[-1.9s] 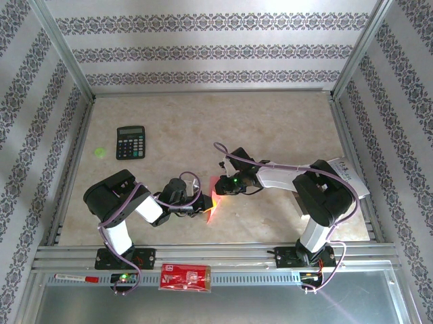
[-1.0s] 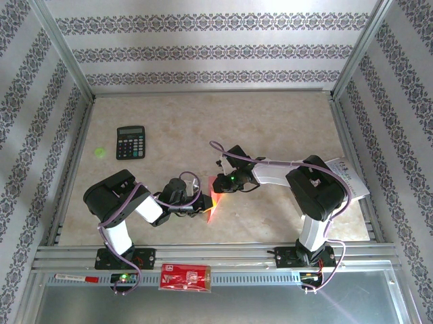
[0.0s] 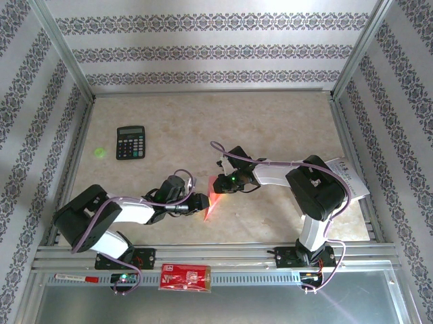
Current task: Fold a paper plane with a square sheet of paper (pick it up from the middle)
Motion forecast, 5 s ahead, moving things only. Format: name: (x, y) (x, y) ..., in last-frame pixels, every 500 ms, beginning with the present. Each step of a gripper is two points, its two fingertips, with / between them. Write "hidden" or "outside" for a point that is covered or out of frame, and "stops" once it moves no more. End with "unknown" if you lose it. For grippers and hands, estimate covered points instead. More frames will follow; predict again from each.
robot's left gripper: (206, 206)/(211, 204) (205, 206)/(213, 204) (205, 207)/(210, 206) (205, 206)/(213, 205) (206, 207)/(214, 206) (206, 207)/(211, 207) (206, 208)/(213, 208) (214, 208)/(216, 208) (214, 206)/(215, 206) (212, 204)/(213, 204) (210, 205)/(211, 205)

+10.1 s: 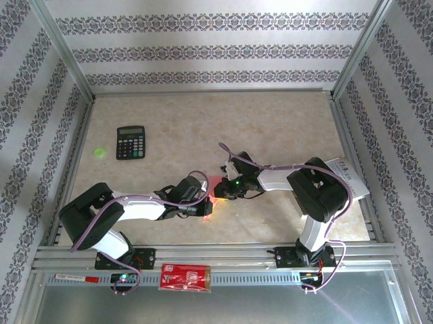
robot's left gripper: (212, 209)/(212, 209) (216, 202)/(216, 202) (211, 207)/(211, 207) (207, 210)/(207, 210) (212, 214)/(212, 214) (210, 215)/(210, 215) (209, 216)/(209, 216) (209, 217)/(209, 217) (207, 219)/(207, 219) (204, 225)/(204, 225) (205, 223)/(205, 223)

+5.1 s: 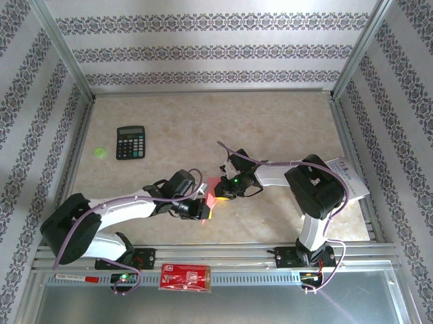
robot's right gripper: (216, 197)/(217, 197) (216, 197)/(217, 197) (214, 193)/(217, 194) (211, 200)/(211, 200) (208, 204)/(208, 204) (209, 204)/(209, 204) (213, 197)/(213, 197) (219, 187)/(219, 187) (231, 172)/(231, 172) (215, 194)/(215, 195) (210, 206)/(210, 206)

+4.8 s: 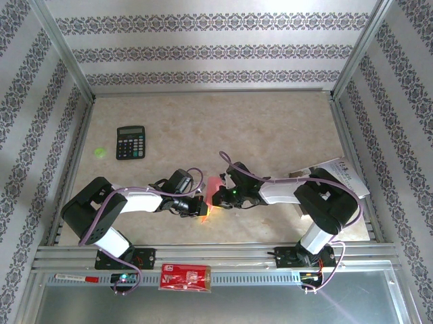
pink folded paper plane: (214, 194) (213, 194) (213, 193) (213, 192) (212, 191) (210, 193) (211, 193) (217, 193) (222, 193) (224, 191) (214, 188)
robot's left gripper: (208, 214)/(208, 214) (208, 214)/(208, 214) (208, 214)/(208, 214) (207, 213)/(208, 213) (192, 185)/(197, 182) (183, 188)/(189, 185) (183, 191)/(190, 188) (184, 193)/(190, 190) (185, 194)/(191, 190) (185, 195)/(191, 191) (180, 191)/(187, 186)
robot's right gripper: (212, 204)/(212, 204) (211, 206)/(211, 206) (218, 196)/(218, 196) (236, 178)/(236, 178) (221, 190)/(229, 191) (205, 194)/(223, 196) (211, 193)/(229, 194) (217, 193)/(231, 194) (226, 193)/(231, 193) (231, 188)/(233, 188) (214, 180)/(214, 180)

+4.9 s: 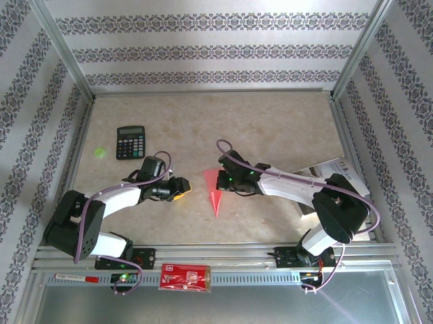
robot's left gripper: (184, 193)/(191, 189) (182, 189)/(189, 185) (201, 194)/(210, 189) (202, 191)/(208, 189) (205, 189)/(207, 189) (204, 185)/(204, 185) (203, 185)/(203, 185) (203, 186)/(203, 186) (204, 185)/(207, 184) (203, 183)/(208, 179) (164, 157)/(180, 151)
robot's right gripper: (221, 183)/(221, 183) (216, 185)/(216, 185) (216, 186)/(216, 186) (217, 186)/(217, 186) (218, 186)/(218, 186) (222, 185)/(222, 185) (227, 182)/(227, 182) (227, 182)/(227, 182) (226, 179)/(229, 181) (227, 179)/(234, 183) (253, 146)/(268, 149)

